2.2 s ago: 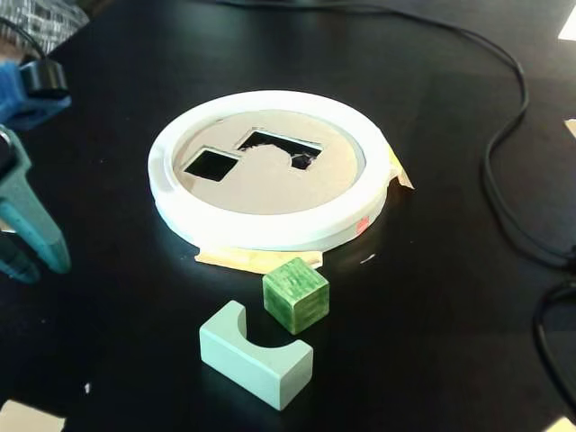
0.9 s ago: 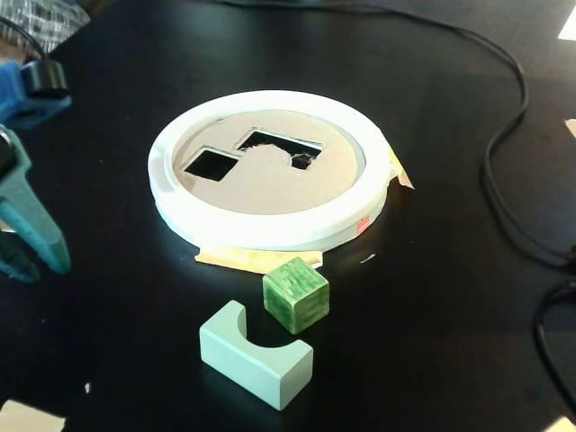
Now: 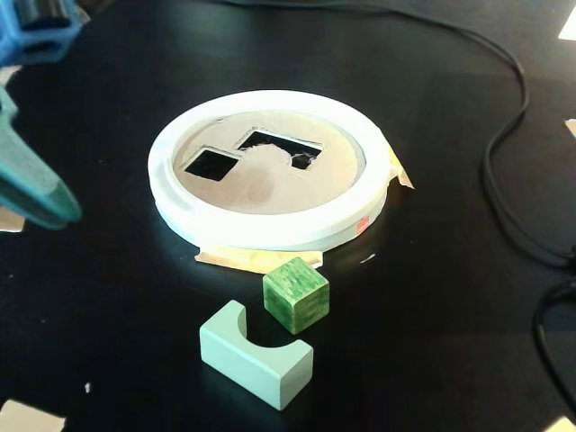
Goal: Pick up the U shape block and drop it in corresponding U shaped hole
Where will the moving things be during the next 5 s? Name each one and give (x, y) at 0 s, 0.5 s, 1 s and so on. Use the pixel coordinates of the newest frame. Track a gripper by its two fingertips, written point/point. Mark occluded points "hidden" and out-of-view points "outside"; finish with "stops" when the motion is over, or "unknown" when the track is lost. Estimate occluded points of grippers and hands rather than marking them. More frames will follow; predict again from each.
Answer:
mint green U-shaped block: (256, 356) (256, 356) (256, 356) (256, 356) (256, 356) (255, 357) (250, 360) (237, 365) (226, 358) (201, 293) (124, 189)
gripper: (78, 233)/(84, 229) (125, 158)/(126, 119) (143, 54)/outside (258, 156)/(305, 94) (246, 290)/(295, 246) (232, 375)/(287, 336) (216, 368)/(237, 353) (204, 383)/(222, 370) (204, 380)/(204, 380) (211, 305)/(211, 305) (71, 186)/(71, 186)

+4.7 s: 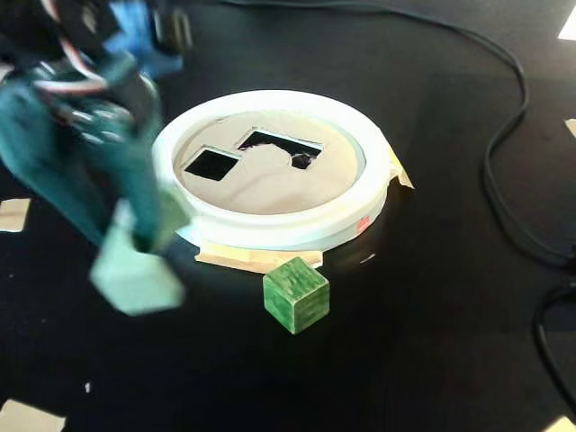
mint green U-shaped block: (140, 254) (113, 146) (172, 68) (237, 62) (259, 110) (272, 119) (277, 132) (276, 140) stops
gripper: (145, 256)/(145, 256) (98, 133)/(98, 133) (144, 86)/(144, 86) (257, 36)/(257, 36) (257, 104)/(257, 104) (277, 115)/(277, 115) (276, 123)/(274, 133) (275, 123)/(275, 137) (284, 73)/(287, 87) (286, 47)/(290, 62) (271, 15)/(281, 64)

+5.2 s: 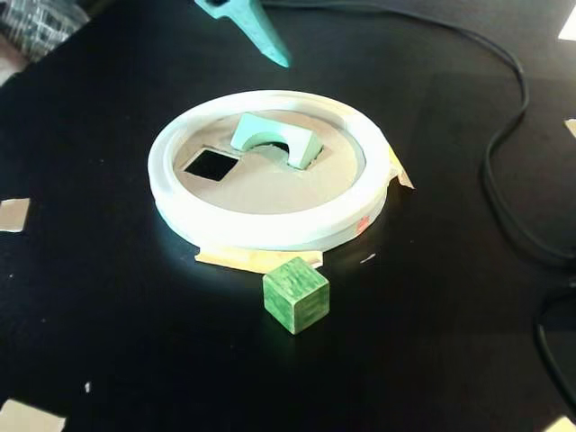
gripper: outside/(295, 53) (283, 9)/(293, 63) (273, 61)/(279, 120) (290, 100)/(302, 156) (287, 117)/(303, 169) (258, 95)/(272, 145) (252, 81)/(266, 130) (250, 30)/(271, 78) (268, 86)/(286, 133) (266, 112)/(285, 158) (251, 118)/(268, 162)

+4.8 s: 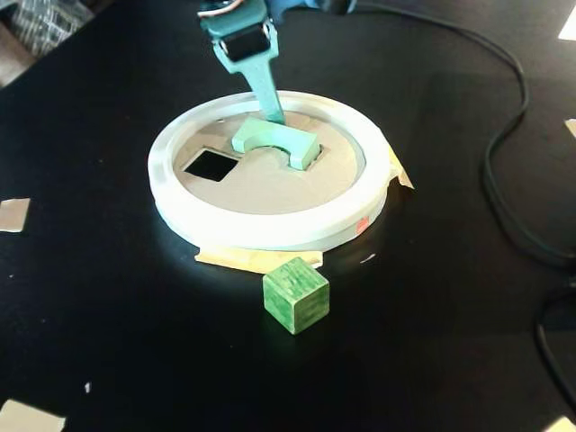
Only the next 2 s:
gripper: (253, 121)/(270, 166) (259, 58)/(279, 104) (270, 63)/(336, 78) (248, 135)/(357, 116) (14, 117)/(98, 74)

